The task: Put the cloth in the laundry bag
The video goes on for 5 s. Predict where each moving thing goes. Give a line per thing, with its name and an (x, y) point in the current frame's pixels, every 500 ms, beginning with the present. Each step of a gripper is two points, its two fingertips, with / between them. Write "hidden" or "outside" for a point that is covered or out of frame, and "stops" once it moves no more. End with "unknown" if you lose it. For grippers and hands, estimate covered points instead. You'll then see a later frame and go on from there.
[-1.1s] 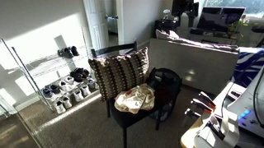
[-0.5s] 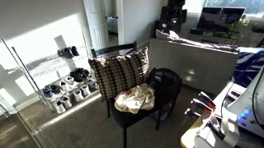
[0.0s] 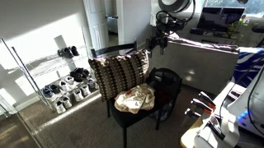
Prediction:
gripper: (161, 55)/(151, 57) (157, 64)/(147, 69) (155, 69)/(146, 74) (155, 69)/(146, 74) (148, 76)/(139, 80) (143, 87)/(135, 90) (143, 88)/(135, 91) (143, 88)/(135, 92) (142, 91)/(134, 94) (140, 94)/(135, 96) (138, 93)/(136, 94)

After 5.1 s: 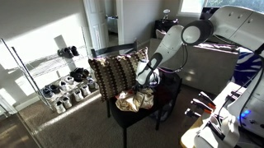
cream cloth with red print: (135, 99) (137, 94) (139, 88) (142, 82) (153, 71) (159, 71) (162, 71) (166, 69) (163, 78) (159, 92) (159, 92)
gripper: (137, 93)/(136, 94) (136, 90)/(135, 90) (137, 82)/(136, 83) (144, 73)/(143, 73) (156, 61)/(155, 61) (161, 61)/(160, 60) (163, 63)/(162, 62) (169, 59)/(168, 59) (169, 60)/(166, 59) (161, 62)/(154, 60) (155, 63)/(147, 60)

